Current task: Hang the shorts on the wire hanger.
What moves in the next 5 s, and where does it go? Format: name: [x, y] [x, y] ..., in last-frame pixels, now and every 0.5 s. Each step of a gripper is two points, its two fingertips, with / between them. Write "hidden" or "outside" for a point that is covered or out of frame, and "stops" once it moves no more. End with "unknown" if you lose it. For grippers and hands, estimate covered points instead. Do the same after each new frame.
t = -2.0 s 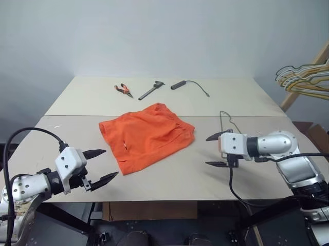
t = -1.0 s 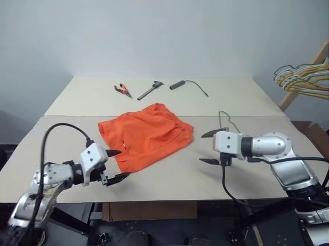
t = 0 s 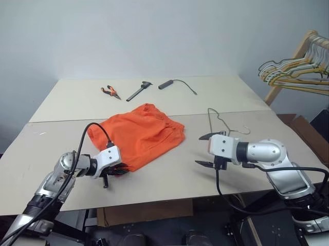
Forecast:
orange shorts: [136, 138] [130, 138] [126, 142] [125, 146] [126, 146] [136, 159] [138, 153] [139, 155] [141, 156] [144, 166] [143, 169]
green wire hanger: [222, 131] [218, 130] [219, 130] [222, 131] [222, 131] [219, 131] [220, 131] [218, 131] [217, 130] stops
left gripper: [128, 166]/[130, 171] [113, 165]/[115, 168] [102, 166]/[104, 169] [95, 166]/[97, 169] [95, 167]/[97, 170] [96, 172]/[97, 174] [103, 163]/[104, 166] [101, 181]/[102, 184] [100, 199]/[101, 202] [104, 212]/[103, 221] [86, 188]/[83, 216]
right gripper: [198, 139]/[195, 161] [194, 132]/[191, 154] [183, 135]/[182, 155] [170, 141]/[172, 158] [174, 149]/[175, 151] [188, 168]/[188, 172] [184, 152]/[185, 155] [188, 159]/[188, 161] [191, 166]/[192, 168] [195, 177]/[197, 180] [203, 152]/[209, 176]

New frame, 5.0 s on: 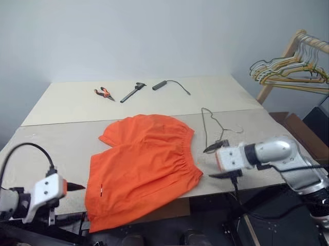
green wire hanger: [214, 130] [215, 130] [210, 128] [219, 129] [214, 128] [208, 128] [205, 118] [163, 72] [149, 75] [143, 77] [134, 71]
left gripper: [86, 188]/[83, 216] [121, 143]/[129, 170] [126, 143]/[133, 170] [126, 146]/[133, 172] [129, 145]/[135, 171] [130, 146]/[136, 172] [131, 117]/[144, 135] [145, 75]/[144, 84] [143, 74]/[143, 79] [139, 74]/[139, 77] [131, 69]/[130, 72]
right gripper: [203, 152]/[209, 176] [194, 133]/[198, 140] [192, 141]/[198, 147] [208, 146]/[210, 148] [203, 143]/[205, 146] [210, 142]/[212, 145] [207, 136]/[208, 138] [177, 110]/[176, 113] [169, 114]/[168, 117] [172, 116]/[168, 123] [178, 118]/[169, 135]

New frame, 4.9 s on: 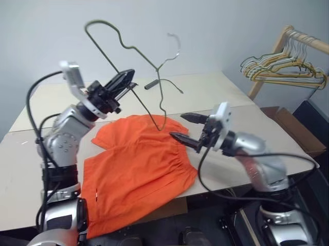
green wire hanger: [135, 71] [130, 68] [130, 69] [130, 73] [158, 74] [200, 116] [224, 164] [219, 164] [214, 157] [207, 153] [200, 145]
left gripper: [134, 70]/[133, 73] [119, 67]/[119, 70] [118, 68]/[118, 71] [119, 70]/[119, 74] [130, 95]/[135, 107] [138, 124]/[145, 144] [142, 139]/[144, 162] [142, 141]/[144, 164] [141, 141]/[143, 164] stops
right gripper: [180, 115]/[169, 133] [169, 130]/[168, 144] [162, 134]/[162, 144] [160, 135]/[158, 140] [172, 132]/[172, 134] [207, 161]/[207, 163] [233, 194]/[232, 197] [226, 192]/[226, 194] [222, 186]/[221, 188] [218, 180]/[218, 183] [212, 171]/[212, 173]

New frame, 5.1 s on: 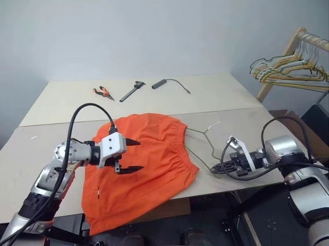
orange shorts: [138, 169] [138, 169] [140, 164] [135, 164] [131, 166] [130, 168] [129, 169] [126, 169] [120, 165] [119, 162] [118, 163]
green wire hanger: [198, 143] [194, 136] [184, 122] [174, 119] [163, 118] [159, 121] [159, 124] [154, 123] [143, 110] [144, 102] [143, 106]
left gripper: [141, 143]/[144, 167] [142, 144]/[145, 167] [147, 140]/[149, 165] [136, 105]/[138, 130] [137, 93]/[135, 116] [140, 110]/[137, 127] [140, 122]/[139, 125] [136, 122]/[135, 124] [126, 111]/[125, 114] [126, 105]/[125, 108] [125, 109]/[124, 111]
right gripper: [211, 169]/[211, 171] [205, 162]/[205, 164] [198, 149]/[198, 151] [196, 144]/[196, 146] [191, 139]/[192, 141] [189, 140]/[189, 142] [190, 140]/[190, 142] [197, 129]/[193, 140] [213, 119]/[203, 134] [177, 142]/[168, 149] [169, 142]/[168, 145]

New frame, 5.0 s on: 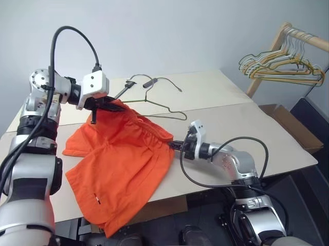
orange shorts: [118, 163] [133, 160] [137, 164] [140, 161] [140, 161] [141, 161] [142, 161] [142, 161] [153, 155] [180, 141] [217, 134]
green wire hanger: [143, 106] [137, 111] [139, 118] [142, 121] [144, 122] [145, 124] [145, 124] [147, 122] [164, 114] [206, 96] [263, 97]
left gripper: [125, 109]/[124, 111] [120, 113]/[119, 116] [121, 119]/[120, 121] [124, 119]/[123, 121] [126, 120]/[125, 122] [128, 121]/[127, 123] [129, 121]/[127, 124] [128, 112]/[127, 125] [114, 94]/[118, 118] [126, 79]/[134, 105] [135, 71]/[145, 97]
right gripper: [169, 142]/[168, 145] [184, 133]/[183, 135] [187, 132]/[186, 134] [185, 125]/[184, 128] [175, 126]/[174, 129] [176, 127]/[172, 137] [175, 126]/[168, 135] [171, 131]/[168, 134] [186, 130]/[185, 132] [214, 118]/[213, 120] [251, 111]/[250, 114]

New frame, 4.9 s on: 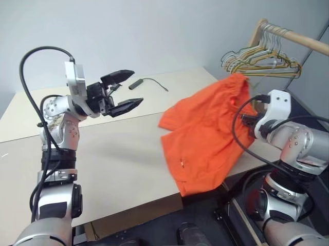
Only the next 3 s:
orange shorts: [210, 135] [247, 129] [260, 127] [272, 126] [274, 128] [276, 130] [278, 132]
green wire hanger: [251, 97] [310, 96] hidden hidden hidden hidden hidden
left gripper: [135, 72]/[143, 99] [135, 67]/[149, 88] [139, 71]/[153, 92] [142, 75]/[157, 97] [144, 78]/[156, 101] [144, 79]/[155, 102] [144, 80]/[154, 104]
right gripper: [242, 116]/[242, 119] [286, 91]/[285, 94] outside outside outside outside [310, 39]/[321, 46]

